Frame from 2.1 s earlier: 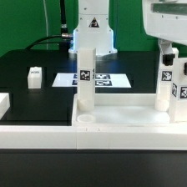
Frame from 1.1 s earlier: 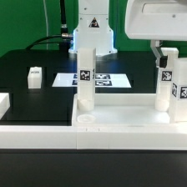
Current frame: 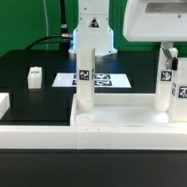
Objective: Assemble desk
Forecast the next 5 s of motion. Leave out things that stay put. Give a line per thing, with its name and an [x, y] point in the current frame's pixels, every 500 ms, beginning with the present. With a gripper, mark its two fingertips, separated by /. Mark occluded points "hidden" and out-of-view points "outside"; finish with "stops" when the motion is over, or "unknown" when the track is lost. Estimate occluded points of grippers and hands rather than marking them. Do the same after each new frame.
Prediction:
gripper: [177, 69]/outside [176, 68]/outside [176, 68]/outside [183, 68]/outside [184, 68]/outside [173, 66]/outside [170, 68]/outside [169, 70]/outside [174, 73]/outside [181, 72]/outside [180, 72]/outside

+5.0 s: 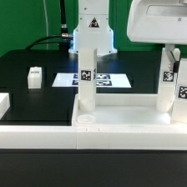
white desk top: [131, 112] [131, 112] [131, 112] [131, 112] [131, 112] [131, 112] [131, 112] [130, 111] [127, 110] [124, 110] [120, 109]
white desk leg: [87, 79] [87, 79] [87, 79] [87, 79] [87, 79] [87, 79] [87, 79] [88, 78] [89, 76] [90, 74] [91, 72]
white desk leg: [183, 91] [182, 92] [181, 92] [182, 92] [182, 92] [182, 92] [182, 92] [182, 92] [178, 92] [170, 91] [162, 91]
gripper: [180, 72]/outside [178, 72]/outside [179, 72]/outside [181, 72]/outside [172, 71]/outside [170, 72]/outside [169, 74]/outside [173, 74]/outside [178, 74]/outside [169, 74]/outside [154, 73]/[178, 77]

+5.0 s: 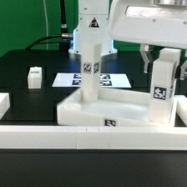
white desk top: [120, 109] [125, 109] stops
white desk leg: [91, 72] [80, 77] stops
white desk leg: [166, 80] [157, 76] stops
white desk leg: [162, 91] [174, 87] stops
gripper: [154, 73]/[178, 77] [149, 57]/outside [117, 36]/[157, 38] [105, 40]/[145, 41] [58, 48]/[95, 50] [35, 50]/[71, 51] [7, 55]/[41, 57] [3, 60]/[34, 63] [4, 62]/[34, 65] [8, 66]/[35, 70] [17, 71]/[45, 72]

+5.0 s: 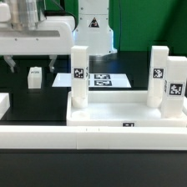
white desk leg: [35, 78] [35, 78] [35, 78] [35, 78] [35, 78] [35, 78] [35, 74] [36, 69] [36, 63] [35, 56] [32, 62]
gripper: [17, 71]/[45, 72] [20, 74]/[47, 73] [19, 75]/[46, 74] [18, 75]/[44, 75] [21, 80]/[45, 80] [21, 80]/[45, 80] [27, 80]/[38, 80] [25, 73]/[37, 72] [26, 67]/[39, 67] [24, 57]/[37, 56] [22, 56]/[36, 56]

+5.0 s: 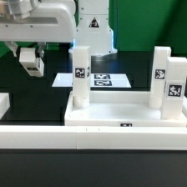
white desk leg: [32, 62] [31, 61] [31, 61] [33, 60] [55, 65] [67, 67] [72, 71] [76, 75] [79, 79] [79, 81] [79, 84]
gripper: [22, 56]/[36, 56] [27, 41]/[42, 41] [22, 42]/[37, 43] [24, 37]/[41, 38] [49, 39]/[67, 40] [51, 41]/[70, 42] [68, 43]/[87, 44] [72, 47]/[90, 48] [71, 52]/[90, 53] [71, 56]/[89, 57] [71, 57]/[89, 59]

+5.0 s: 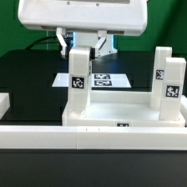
white desk leg: [160, 78] [160, 78] [160, 78] [160, 78] [160, 78] [160, 78] [160, 78] [160, 78] [162, 78] [165, 79] [165, 79]
gripper: [71, 57]/[89, 59] [64, 57]/[97, 60] [58, 56]/[98, 59] [55, 47]/[95, 49] [59, 57]/[99, 57] [62, 60]/[101, 58] [56, 59]/[97, 59] [67, 60]/[85, 59] [68, 59]/[85, 60] [70, 59]/[84, 62] [75, 61]/[83, 65]

